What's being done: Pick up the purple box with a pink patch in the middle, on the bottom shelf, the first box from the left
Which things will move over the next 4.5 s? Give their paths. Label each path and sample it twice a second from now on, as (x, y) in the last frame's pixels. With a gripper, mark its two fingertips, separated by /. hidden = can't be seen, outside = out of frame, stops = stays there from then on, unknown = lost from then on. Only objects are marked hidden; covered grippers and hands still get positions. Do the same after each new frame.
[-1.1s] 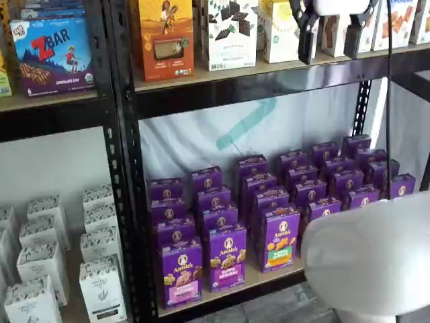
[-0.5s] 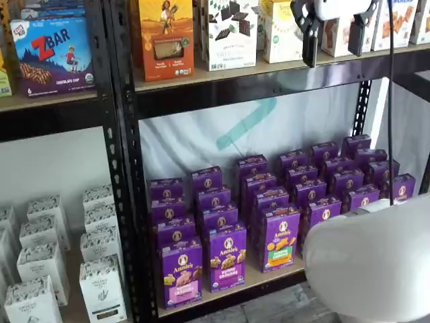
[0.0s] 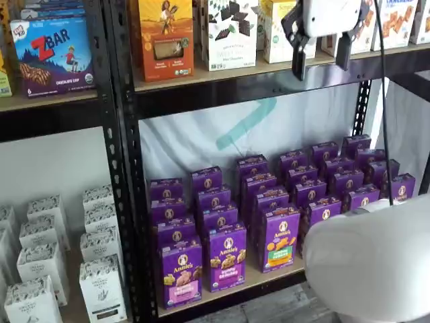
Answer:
gripper: (300, 81)/(343, 70) (286, 116)/(326, 106) (272, 150)/(309, 142) (258, 182)/(292, 174) (245, 202)/(276, 195) (231, 222)/(261, 216) (219, 235)/(247, 229) (210, 236)/(238, 230) (196, 233)/(225, 228) (187, 236)/(217, 231)

